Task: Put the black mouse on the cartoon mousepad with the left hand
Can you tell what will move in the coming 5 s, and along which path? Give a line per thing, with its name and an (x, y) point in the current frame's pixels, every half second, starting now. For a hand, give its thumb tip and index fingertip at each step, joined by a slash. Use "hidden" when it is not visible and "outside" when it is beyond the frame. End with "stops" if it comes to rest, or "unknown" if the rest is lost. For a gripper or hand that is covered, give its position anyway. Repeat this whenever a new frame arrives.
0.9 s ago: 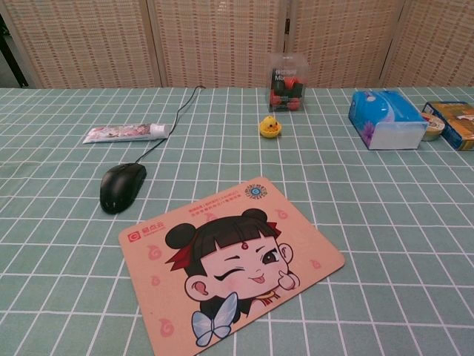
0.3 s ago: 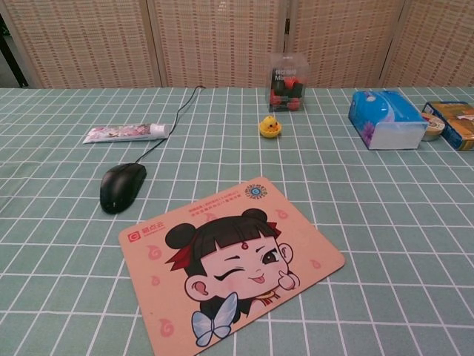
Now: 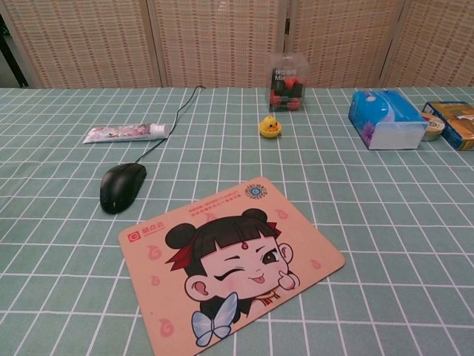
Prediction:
left robot hand: outside (18, 160)/(73, 97) (73, 167)/(139, 122) (103, 179)/(170, 154) (97, 167)/(163, 148) (93, 173)/(161, 160) (95, 177)/(161, 167) (96, 183)/(161, 175) (99, 189)/(153, 181) (97, 190)/(145, 181) (100, 195)/(145, 184)

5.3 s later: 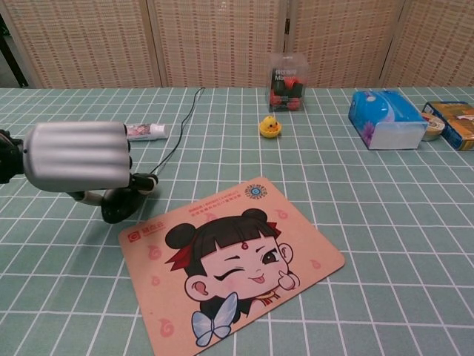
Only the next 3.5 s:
black wired mouse: (127, 197) (141, 220) (181, 237) (217, 244) (229, 246) stops
left robot hand: (104, 201)/(150, 190) (118, 224)/(171, 212) (159, 241)/(218, 227) (194, 250)/(258, 234) (196, 246)/(261, 231) (165, 224)/(245, 200) (135, 197)/(205, 152) (77, 152)/(124, 83)

